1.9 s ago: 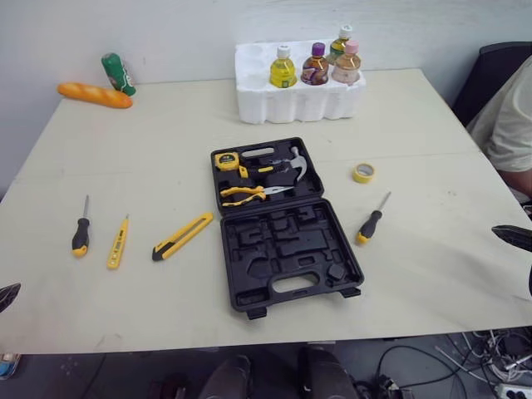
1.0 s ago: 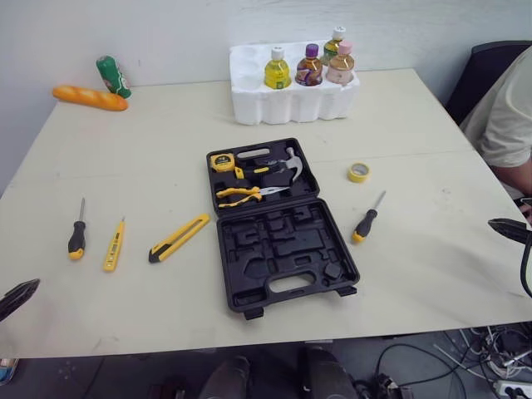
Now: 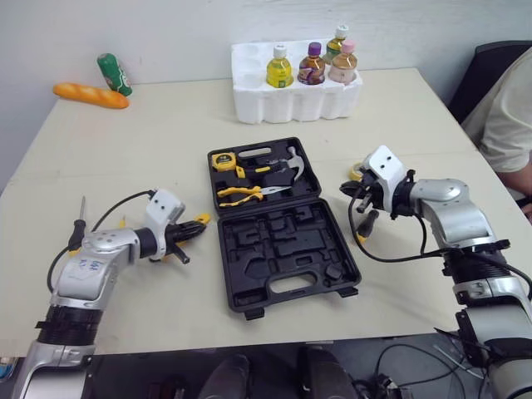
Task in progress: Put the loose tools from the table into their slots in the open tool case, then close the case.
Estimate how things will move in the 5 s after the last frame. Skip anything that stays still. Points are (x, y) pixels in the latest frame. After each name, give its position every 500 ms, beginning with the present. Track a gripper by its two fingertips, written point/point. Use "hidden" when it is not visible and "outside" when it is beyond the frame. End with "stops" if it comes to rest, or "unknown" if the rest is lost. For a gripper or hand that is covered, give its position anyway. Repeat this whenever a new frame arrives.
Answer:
black tool case: (278, 226) (278, 226) (275, 241) (276, 249) (277, 249) (281, 249) (280, 249) (280, 250) (276, 251) (280, 249) (280, 249)
black and yellow screwdriver: (78, 229) (77, 230) (77, 230) (80, 229) (77, 232) (83, 227) (81, 227) (81, 226) (74, 231) (196, 205) (254, 240)
left gripper: (205, 224)/(206, 228) (217, 219)/(217, 223) (218, 224)/(218, 229) (207, 228)/(207, 233) (128, 249)/(131, 253) (10, 283)/(19, 285) (30, 255)/(67, 255) (64, 242)/(88, 237) (69, 240)/(81, 242) (181, 209)/(185, 224) (245, 238)/(239, 250)
right gripper: (342, 185)/(339, 189) (328, 192)/(327, 197) (325, 213)/(326, 218) (342, 222)/(341, 227) (416, 222)/(415, 226) (496, 241)/(490, 248) (438, 194)/(418, 226) (304, 167)/(309, 222) (288, 164)/(287, 215) (340, 184)/(329, 225) (349, 222)/(334, 262)

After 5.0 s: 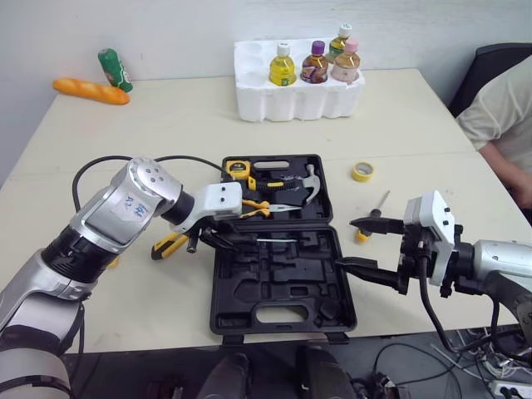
black tool case: (280, 249) (281, 249) (281, 248) (280, 248) (281, 248) (280, 249) (282, 251) (281, 252) (276, 251) (273, 251) (270, 251)
black and yellow screwdriver: (254, 240) (261, 236) (264, 238) (261, 240) (262, 241) (261, 242) (264, 244) (262, 245) (257, 244) (254, 244) (251, 244)
yellow tape roll: (362, 172) (363, 172) (363, 172) (362, 172) (363, 172) (361, 175) (361, 179) (360, 179) (356, 175) (354, 173) (351, 171)
left gripper: (245, 238)/(239, 250) (255, 233)/(250, 244) (259, 228)/(256, 242) (265, 206)/(265, 230) (265, 233)/(265, 237) (262, 239)/(261, 243) (264, 241)/(263, 244) (214, 239)/(221, 247) (159, 229)/(175, 248) (213, 213)/(224, 244) (267, 197)/(274, 239)
right gripper: (349, 222)/(334, 262) (356, 229)/(338, 266) (358, 232)/(338, 267) (359, 232)/(339, 266) (355, 226)/(337, 261) (354, 228)/(337, 263) (356, 229)/(338, 263) (405, 231)/(381, 258) (461, 230)/(430, 245) (421, 229)/(393, 236) (382, 227)/(355, 227)

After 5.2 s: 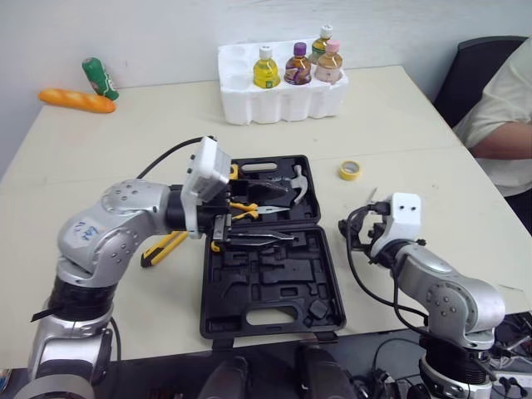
black and yellow screwdriver: (363, 219) (374, 219) (383, 218) (382, 214) (382, 209) (321, 218) (298, 229) (287, 239) (280, 245) stops
left gripper: (288, 190)/(294, 238) (294, 189)/(301, 237) (297, 189)/(305, 238) (295, 194)/(300, 242) (292, 199)/(295, 246) (222, 222)/(223, 266) (206, 230)/(206, 273) (208, 233)/(206, 277) (209, 234)/(207, 277) (211, 230)/(209, 273) (211, 227)/(212, 269)
right gripper: (366, 226)/(340, 224) (376, 228)/(355, 229) (385, 229)/(367, 233) (387, 223)/(370, 227) (389, 217)/(372, 222) (335, 219)/(326, 236) (313, 224)/(307, 242) (302, 229)/(297, 246) (287, 234)/(284, 245) (273, 238)/(272, 244) (275, 241)/(274, 248)

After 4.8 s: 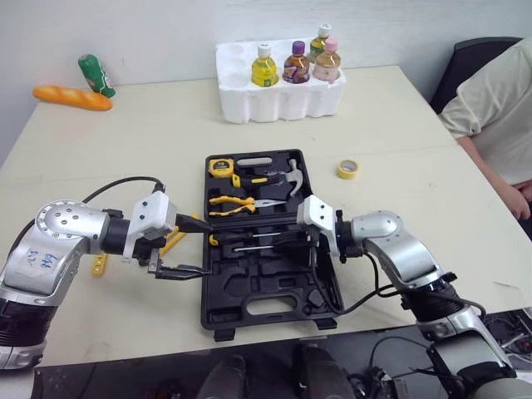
black tool case: (267, 243) (268, 245) (268, 245) (268, 245) (270, 244) (275, 244) (273, 244) (273, 244) (277, 243) (280, 242) (281, 242)
black and yellow screwdriver: (249, 237) (250, 239) (250, 238) (250, 238) (252, 238) (256, 237) (254, 237) (254, 237) (258, 236) (262, 236) (263, 235)
black and yellow screwdriver: (278, 247) (279, 249) (280, 248) (281, 248) (282, 248) (287, 248) (284, 248) (285, 247) (288, 247) (292, 247) (292, 247)
yellow voltage tester pen: (103, 249) (106, 252) (106, 251) (106, 250) (108, 249) (116, 243) (134, 240) (231, 255) (253, 257) stops
yellow utility knife: (170, 239) (171, 242) (171, 242) (171, 241) (173, 240) (179, 238) (175, 239) (175, 239) (179, 237) (184, 234) (184, 235)
yellow tape roll: (348, 169) (348, 174) (349, 173) (349, 172) (351, 172) (358, 174) (354, 172) (356, 171) (359, 172) (364, 174) (364, 174)
left gripper: (213, 229)/(211, 271) (208, 225)/(214, 265) (141, 237)/(162, 262) (75, 249)/(110, 258) (79, 251)/(116, 252) (105, 244)/(132, 245) (131, 236)/(140, 243) (231, 247)/(230, 259) (253, 249)/(251, 262) (255, 249)/(255, 262) (265, 241)/(266, 255)
right gripper: (273, 240)/(272, 247) (278, 243)/(278, 249) (352, 218)/(342, 232) (426, 193)/(406, 215) (387, 187)/(383, 231) (352, 201)/(359, 256) (356, 208)/(355, 259) (356, 234)/(347, 282) (366, 242)/(356, 289) (379, 246)/(369, 292) (382, 251)/(373, 299)

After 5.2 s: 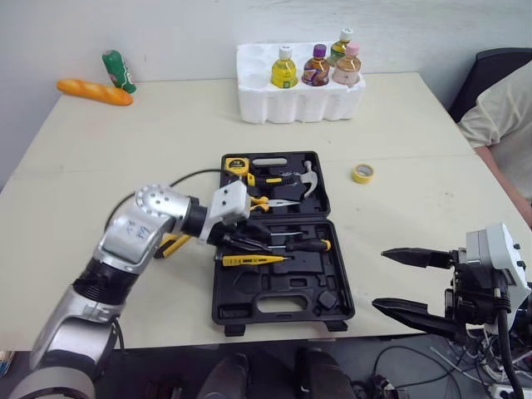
yellow utility knife: (183, 235) (185, 235) (183, 237) (179, 238) (179, 238) (176, 238) (180, 235) (194, 242) (262, 272) (273, 281) (279, 284)
left gripper: (272, 235)/(273, 251) (264, 254)/(263, 259) (261, 254)/(260, 269) (183, 220)/(193, 254) (75, 225)/(97, 249) (155, 214)/(170, 243) (166, 227)/(180, 248) (187, 238)/(192, 254) (250, 260)/(249, 284) (261, 265)/(258, 291) (264, 254)/(258, 291)
right gripper: (381, 254)/(372, 303) (375, 256)/(368, 307) (377, 254)/(369, 302) (434, 228)/(417, 264) (487, 235)/(464, 264) (407, 206)/(396, 250) (341, 220)/(338, 280) (376, 232)/(369, 284) (404, 260)/(400, 310) (397, 257)/(390, 308) (384, 257)/(378, 307)

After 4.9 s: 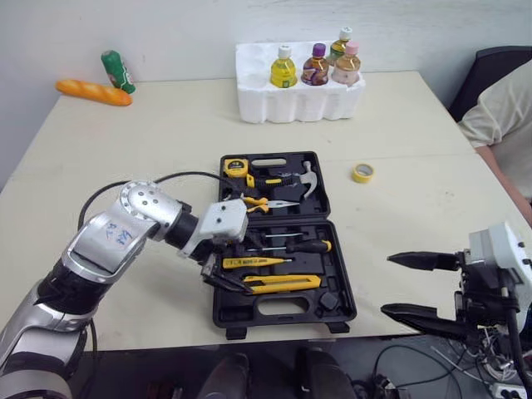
black tool case: (280, 244) (282, 244) (280, 245) (280, 245) (278, 245) (270, 246) (269, 244) (266, 244) (264, 244) (267, 244) (270, 244)
black and yellow screwdriver: (261, 237) (263, 236) (262, 239) (262, 239) (260, 239) (250, 239) (249, 238) (245, 238) (244, 239) (246, 238) (251, 237)
black and yellow screwdriver: (293, 248) (294, 247) (293, 249) (293, 249) (291, 249) (283, 249) (282, 247) (278, 247) (276, 247) (279, 247) (283, 246)
yellow voltage tester pen: (255, 262) (257, 261) (256, 263) (256, 263) (254, 264) (246, 266) (245, 264) (242, 265) (240, 265) (243, 264) (247, 263)
yellow utility knife: (278, 284) (280, 283) (278, 285) (278, 285) (277, 286) (270, 287) (269, 285) (266, 286) (264, 286) (266, 285) (270, 284)
yellow tape roll: (362, 173) (364, 173) (361, 177) (361, 176) (359, 174) (349, 170) (350, 168) (349, 165) (346, 160) (364, 185) (397, 231)
left gripper: (261, 247)/(254, 292) (274, 281)/(274, 288) (270, 286)/(269, 293) (191, 242)/(203, 259) (159, 206)/(180, 230) (244, 158)/(259, 199) (260, 148)/(277, 189) (261, 147)/(278, 190) (269, 153)/(284, 197) (270, 176)/(278, 223) (264, 209)/(263, 258)
right gripper: (387, 258)/(381, 308) (375, 255)/(368, 303) (377, 261)/(368, 308) (469, 240)/(441, 270) (495, 204)/(462, 228) (394, 156)/(377, 187) (358, 156)/(343, 179) (352, 156)/(343, 171) (351, 154)/(343, 165) (371, 180)/(363, 196) (403, 225)/(395, 249)

